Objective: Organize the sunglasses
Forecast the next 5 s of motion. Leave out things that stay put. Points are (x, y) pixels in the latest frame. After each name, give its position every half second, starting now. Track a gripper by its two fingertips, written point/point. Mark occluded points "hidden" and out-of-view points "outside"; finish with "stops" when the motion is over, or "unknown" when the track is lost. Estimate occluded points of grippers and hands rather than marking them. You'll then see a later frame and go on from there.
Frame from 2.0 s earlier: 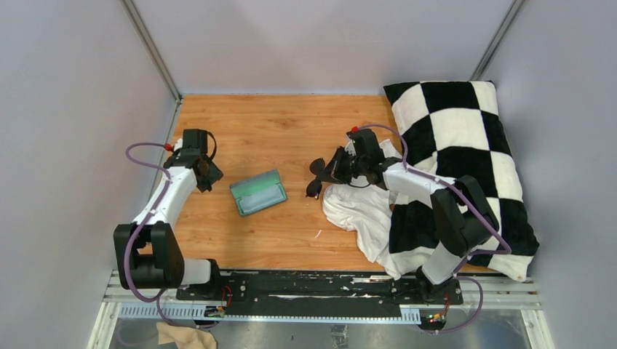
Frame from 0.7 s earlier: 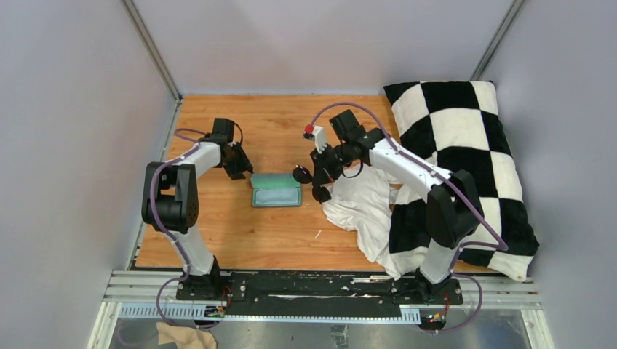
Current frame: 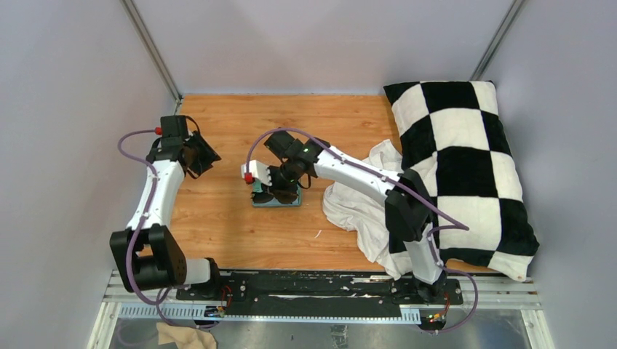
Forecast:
robot's left gripper: (212, 165)/(220, 158) (214, 168)/(221, 161) (215, 169)/(222, 162) (215, 169)/(222, 162) (215, 172)/(222, 165) (214, 173)/(222, 166) stops

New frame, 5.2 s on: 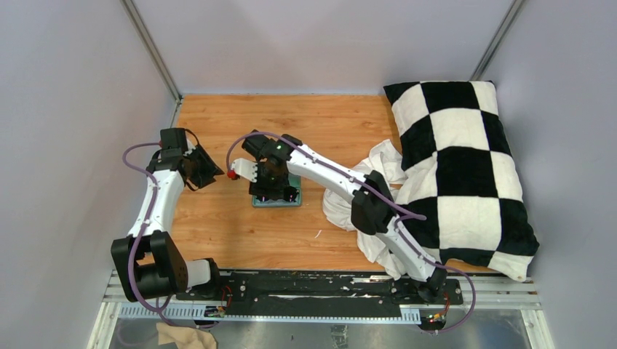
robot's left gripper: (215, 179)/(223, 172) (220, 183)/(227, 176) (228, 193)/(235, 187) (242, 215)/(249, 209) (246, 215)/(254, 209) (248, 201)/(256, 195) (252, 193)/(259, 188) (251, 192)/(258, 186) (243, 191)/(251, 186) (244, 200)/(251, 195) (245, 201)/(253, 196)
robot's right gripper: (274, 200)/(275, 185) (270, 187)/(272, 173) (272, 173)/(277, 162) (274, 176)/(278, 166) (276, 176)/(277, 173) (281, 179)/(282, 178) (280, 180)/(281, 179) (277, 182)/(278, 181) (277, 182)/(278, 181) (277, 183)/(277, 182) (273, 186)/(274, 185)

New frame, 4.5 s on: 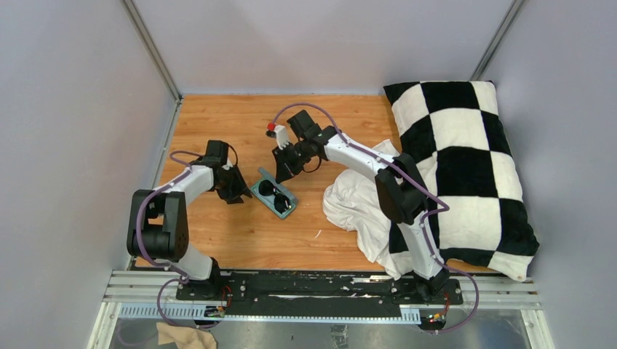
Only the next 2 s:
robot's left gripper: (244, 201)/(251, 196) (246, 201)/(253, 196) (246, 199)/(254, 195) (241, 195)/(249, 190) (214, 150)/(225, 146)
robot's right gripper: (277, 183)/(277, 182) (273, 186)/(273, 186) (267, 199)/(267, 198) (270, 196)/(272, 193) (318, 144)/(342, 128)

